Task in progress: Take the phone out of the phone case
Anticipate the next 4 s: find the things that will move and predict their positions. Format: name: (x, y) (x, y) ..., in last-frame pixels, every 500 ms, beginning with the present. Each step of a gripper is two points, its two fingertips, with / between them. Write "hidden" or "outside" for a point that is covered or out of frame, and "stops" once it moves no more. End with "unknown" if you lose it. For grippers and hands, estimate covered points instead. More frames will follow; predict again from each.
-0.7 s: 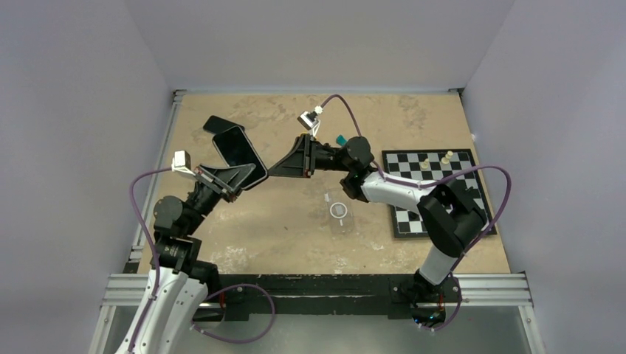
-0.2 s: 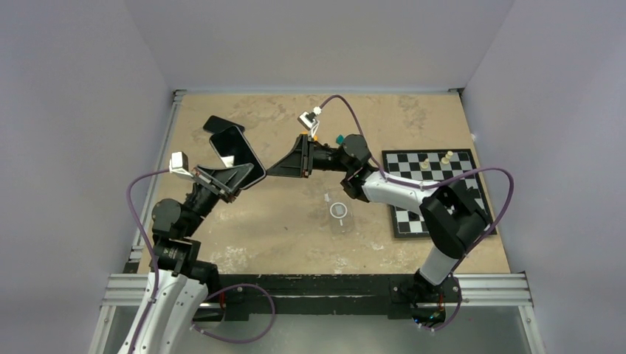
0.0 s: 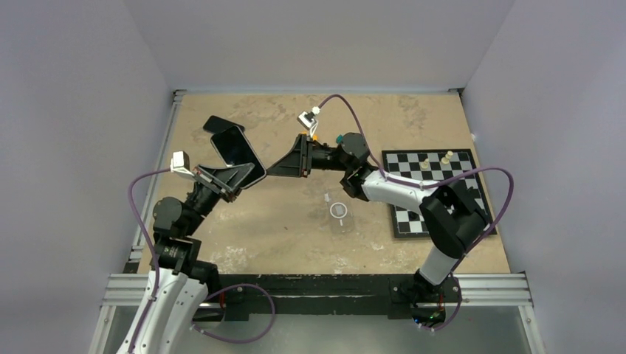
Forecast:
black smartphone: (239, 157) (239, 157) (239, 157) (233, 164) (218, 156) (208, 149) stops
black phone case: (239, 157) (239, 157) (239, 157) (300, 129) (309, 159) (304, 192) (305, 197) (307, 211) (308, 215)
robot's left gripper: (253, 164)/(252, 163) (253, 164)/(253, 164) (254, 165)/(253, 164) (244, 171)/(244, 170) (220, 164)/(220, 163) (220, 148)/(220, 145) (219, 159)/(219, 136) (223, 189)/(226, 163) (232, 180)/(242, 156)
robot's right gripper: (266, 172)/(266, 171) (271, 172)/(274, 169) (248, 168)/(248, 168) (314, 127)/(316, 127) (313, 194)/(314, 194) (307, 198)/(308, 198) (309, 203)/(310, 203) (310, 216)/(318, 218) (325, 207)/(344, 207)

